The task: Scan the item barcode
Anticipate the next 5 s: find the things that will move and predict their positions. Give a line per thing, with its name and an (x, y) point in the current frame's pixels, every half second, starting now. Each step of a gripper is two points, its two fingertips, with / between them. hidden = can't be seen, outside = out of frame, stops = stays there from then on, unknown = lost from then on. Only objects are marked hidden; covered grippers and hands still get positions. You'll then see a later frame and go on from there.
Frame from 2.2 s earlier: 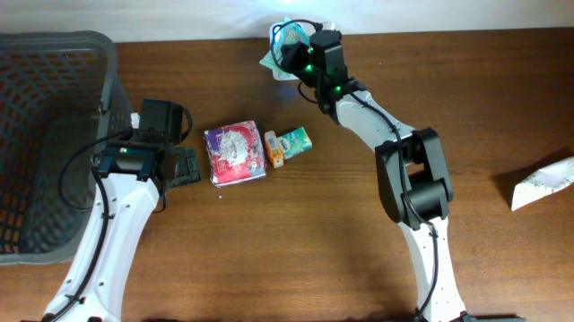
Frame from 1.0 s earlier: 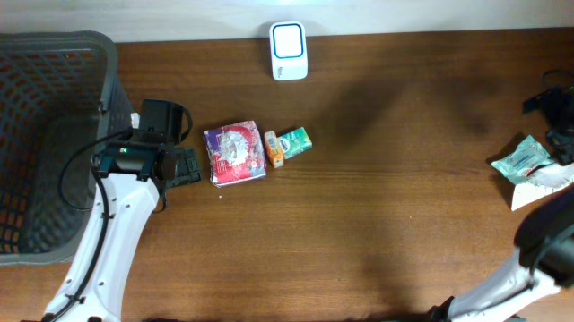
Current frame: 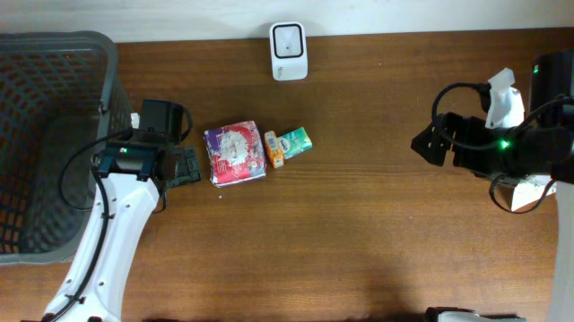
small green tissue pack: (294, 142) (294, 142) (294, 142) (294, 143) (332, 154) (333, 153) (321, 149) (317, 148) (317, 148) (302, 131) (304, 132)
right gripper: (414, 145)/(456, 161) (413, 117)/(452, 136) (317, 110)/(354, 124) (290, 128)/(312, 139) (317, 143)/(337, 149) (322, 137)/(339, 146) (309, 135)/(331, 142) (296, 136)/(320, 144) (298, 140)/(317, 145) (297, 125)/(304, 129) (304, 127)/(307, 131)

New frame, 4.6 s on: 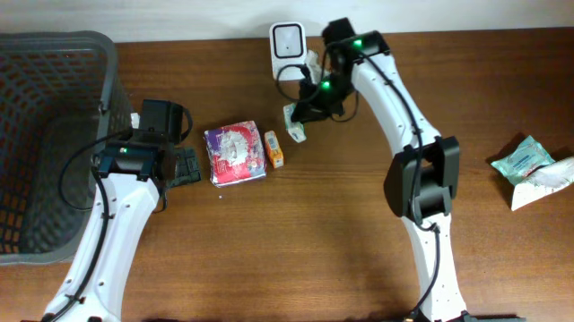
small green tissue pack: (294, 123) (306, 135) (319, 147) (297, 118) (294, 104) (297, 100) (315, 97) (324, 84) (291, 44) (289, 48) hidden
right gripper: (293, 116)/(297, 121) (306, 130)/(309, 134) (319, 143)/(321, 148) (298, 116)/(300, 119) (294, 103)/(297, 106) (298, 99)/(301, 103) (313, 96)/(320, 98) (320, 83)/(330, 84) (288, 42)/(295, 45) (299, 45)/(306, 48) (365, 36)/(373, 39)

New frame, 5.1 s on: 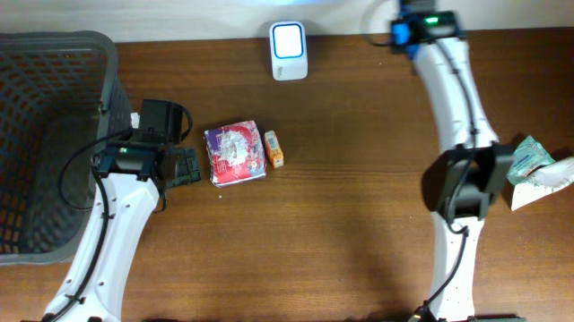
small orange tissue pack: (274, 149) (274, 149) (274, 149) (274, 149) (274, 149) (294, 149) (329, 149) (331, 149) (325, 148) (320, 148) (318, 148)
right gripper: (402, 36)/(410, 38) (457, 85)/(469, 93) (491, 116)/(514, 132) (354, 113)/(394, 123) (273, 135)/(304, 134) (284, 144)/(309, 144) (307, 146)/(328, 147) (309, 146)/(329, 147) (306, 146)/(326, 147) (304, 146)/(323, 146) (296, 142)/(318, 144)

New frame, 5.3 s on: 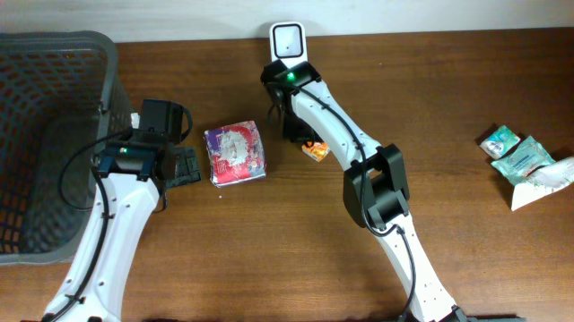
small orange tissue pack: (318, 148) (322, 146) (332, 142) (334, 143) (314, 128) (308, 100) (324, 83) (313, 91) (323, 101) (347, 119) (334, 106)
right gripper: (291, 139)/(315, 143) (316, 137)/(333, 140) (350, 127)/(368, 135) (342, 138)/(352, 143) (316, 128)/(320, 131) (310, 101)/(313, 104) (326, 85)/(329, 89) (315, 93)/(319, 96) (323, 102)/(328, 104) (341, 115)/(352, 115) (326, 105)/(337, 105)

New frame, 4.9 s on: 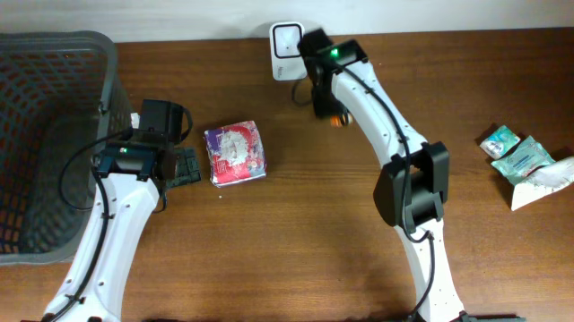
small orange tissue pack: (340, 116) (292, 41) (299, 46) (509, 82) (539, 109) (534, 128) hidden (535, 128) stops
red and purple packet: (235, 154) (235, 154) (235, 154) (235, 154) (235, 154) (235, 154) (235, 154) (255, 146) (305, 127) (328, 124) (333, 132)
right gripper: (332, 115)/(343, 115) (290, 39)/(296, 43) (295, 44)/(301, 47) (505, 76)/(513, 80) (535, 104)/(544, 110) (471, 106)/(487, 117) (329, 105)/(350, 116) (265, 128)/(280, 129) (307, 120)/(319, 120) (335, 123)/(347, 123) (355, 135)/(366, 134)

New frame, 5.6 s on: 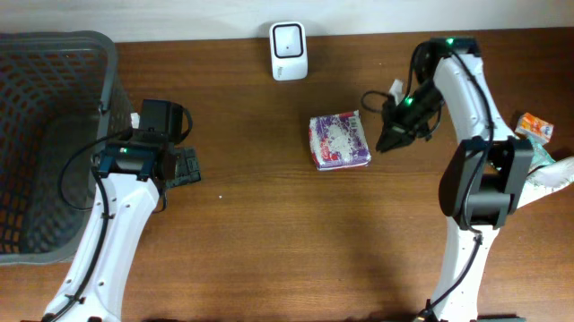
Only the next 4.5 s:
red and purple packet: (339, 140) (328, 131) (320, 128) (333, 134) (339, 139) (329, 133) (319, 122) (308, 112) (303, 114) (301, 125)
right gripper: (378, 149)/(388, 147) (361, 127)/(366, 131) (334, 130)/(360, 143) (342, 152)/(354, 157) (361, 136)/(388, 139) (351, 120)/(385, 124) (336, 115)/(358, 119) (321, 109)/(331, 115) (313, 114)/(318, 119) (310, 125)/(315, 129)

